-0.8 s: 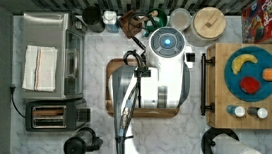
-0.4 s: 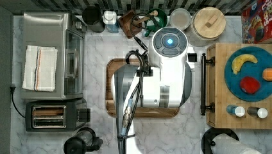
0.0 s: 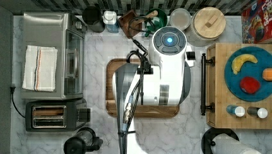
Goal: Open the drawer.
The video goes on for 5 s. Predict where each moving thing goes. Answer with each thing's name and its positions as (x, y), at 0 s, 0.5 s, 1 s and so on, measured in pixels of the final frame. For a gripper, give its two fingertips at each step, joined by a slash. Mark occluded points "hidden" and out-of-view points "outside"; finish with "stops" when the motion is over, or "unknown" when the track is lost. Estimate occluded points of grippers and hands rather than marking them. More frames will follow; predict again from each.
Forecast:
wooden drawer with black handle: (239, 85) (239, 85) (239, 85) (239, 85) (239, 85) (239, 85) (239, 85) (239, 85) (239, 85) (234, 85) (213, 85)
gripper: (168, 77)/(151, 65) (181, 79)/(160, 74) (200, 83)/(179, 81) (215, 81)/(194, 81) (219, 81)/(198, 81) (215, 84)/(195, 83) (210, 86)/(192, 85) (211, 89)/(193, 88) (209, 88)/(191, 87) (206, 88)/(188, 85) (182, 86)/(164, 84)

